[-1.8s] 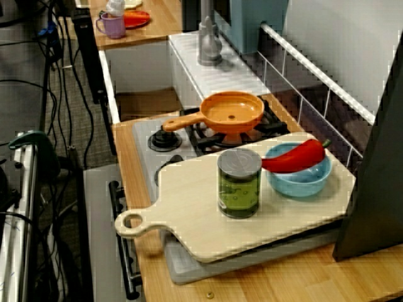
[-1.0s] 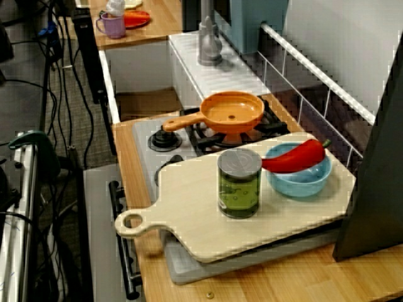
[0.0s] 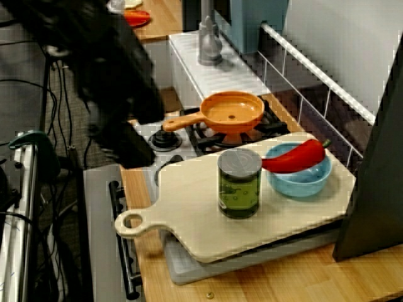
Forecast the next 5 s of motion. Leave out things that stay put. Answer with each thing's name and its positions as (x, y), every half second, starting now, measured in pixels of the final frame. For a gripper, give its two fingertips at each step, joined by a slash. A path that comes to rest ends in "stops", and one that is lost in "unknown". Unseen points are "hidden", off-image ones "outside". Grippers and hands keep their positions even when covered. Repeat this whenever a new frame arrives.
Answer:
green tin can: (239, 183) (239, 183) (239, 183) (240, 182) (243, 178) (247, 173) (250, 169) (250, 169) (251, 168) (253, 166) (254, 165)
light blue bowl: (298, 170) (298, 170) (298, 170) (299, 170) (302, 168) (305, 166) (309, 165) stops
red chili pepper: (295, 157) (295, 157) (295, 157) (296, 157) (299, 155) (302, 153) (305, 152) stops
black robot gripper: (142, 165)/(155, 121) (207, 175)/(217, 131) (227, 189)/(246, 140) (227, 210)/(248, 156) (232, 210)/(252, 158) (238, 210)/(256, 159) (243, 209)/(259, 161) (237, 181)/(252, 132) (233, 165)/(248, 115) (233, 166)/(248, 116) (237, 171)/(250, 119)

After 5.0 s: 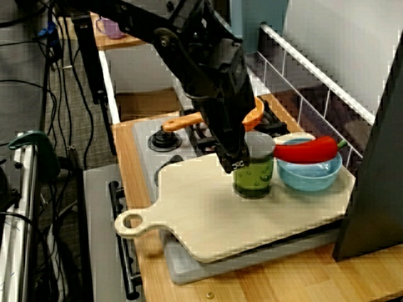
green tin can: (254, 165) (254, 165) (254, 165) (254, 165) (254, 165) (254, 165) (254, 164) (253, 163) (242, 161) (235, 163) (227, 165)
black robot gripper: (237, 171)/(250, 119) (237, 166)/(248, 112) (239, 159)/(250, 101) (245, 147)/(256, 85) (255, 168)/(269, 108) (264, 195)/(280, 138) (264, 196)/(281, 143) (259, 191)/(276, 138) (244, 174)/(260, 122) (231, 152)/(244, 99) (219, 130)/(229, 75)

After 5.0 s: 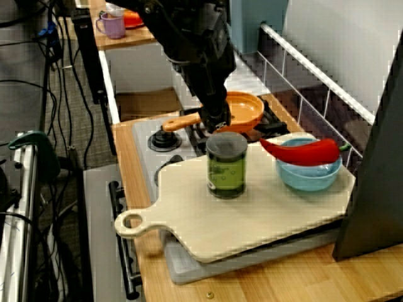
black robot gripper: (219, 130)/(229, 75) (208, 125)/(219, 65) (197, 123)/(210, 55) (199, 130)/(212, 89) (214, 147)/(229, 102) (227, 160)/(243, 102) (223, 157)/(240, 98) (216, 149)/(234, 89) (199, 121)/(217, 55) (194, 117)/(210, 79) (204, 139)/(221, 111)

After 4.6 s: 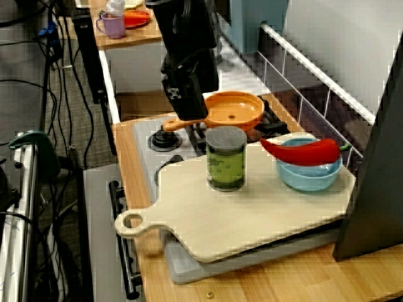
green tin can: (226, 159) (224, 157) (223, 156) (221, 155) (218, 153) (214, 152) (218, 152) stops
black robot gripper: (194, 119)/(210, 91) (206, 144)/(224, 115) (218, 169)/(237, 140) (230, 194)/(250, 164) (228, 197)/(249, 168) (221, 193)/(243, 167) (221, 197)/(248, 175) (220, 201)/(251, 182) (216, 215)/(250, 192) (214, 218)/(248, 194) (215, 205)/(247, 182)

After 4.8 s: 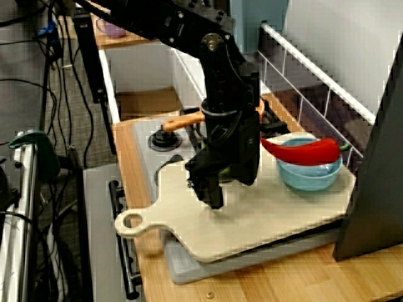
green tin can: (220, 151) (217, 148) (214, 145) (211, 142) (210, 140) (210, 139) (210, 137) (205, 134) (183, 128) (183, 137) (184, 139)
black robot gripper: (216, 208)/(248, 184) (214, 200)/(246, 178) (211, 192)/(245, 171) (209, 183)/(243, 164) (208, 179)/(242, 161) (208, 175)/(243, 158) (208, 171)/(243, 154) (210, 167)/(243, 150) (210, 164)/(243, 148) (208, 165)/(241, 149) (204, 161)/(236, 145)

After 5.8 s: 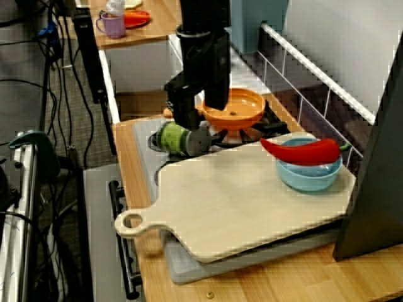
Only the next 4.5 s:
black robot gripper: (190, 129)/(217, 109) (173, 126)/(196, 104) (163, 125)/(183, 101) (163, 128)/(181, 102) (162, 130)/(180, 104) (161, 132)/(179, 106) (160, 133)/(178, 107) (161, 140)/(179, 113) (164, 148)/(181, 119) (166, 149)/(182, 121)

